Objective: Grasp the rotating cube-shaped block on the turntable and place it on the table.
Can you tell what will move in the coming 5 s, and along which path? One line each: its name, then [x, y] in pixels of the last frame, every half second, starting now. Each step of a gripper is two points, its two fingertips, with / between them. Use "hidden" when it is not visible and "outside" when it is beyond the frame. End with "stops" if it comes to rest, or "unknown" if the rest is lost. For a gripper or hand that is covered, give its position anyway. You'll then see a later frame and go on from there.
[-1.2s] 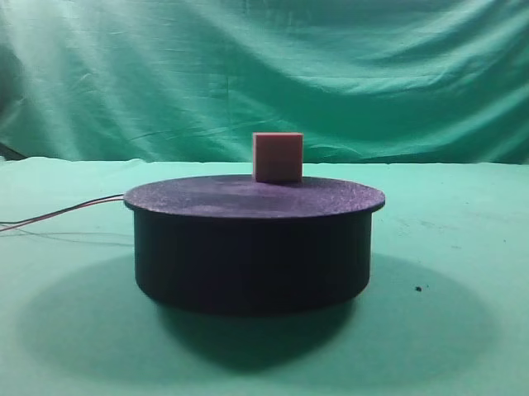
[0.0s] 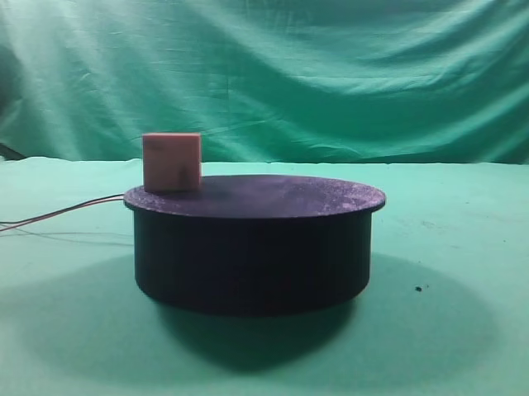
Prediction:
pink cube block: [172, 163] [174, 168] [212, 172] [277, 175] [331, 171] [387, 115] [462, 137] [484, 228] [473, 260] stops
black robot gripper: outside outside outside [509, 69]/[527, 79] [322, 1]/[416, 49] [372, 38]/[447, 61] [447, 134]/[499, 131] outside outside outside outside

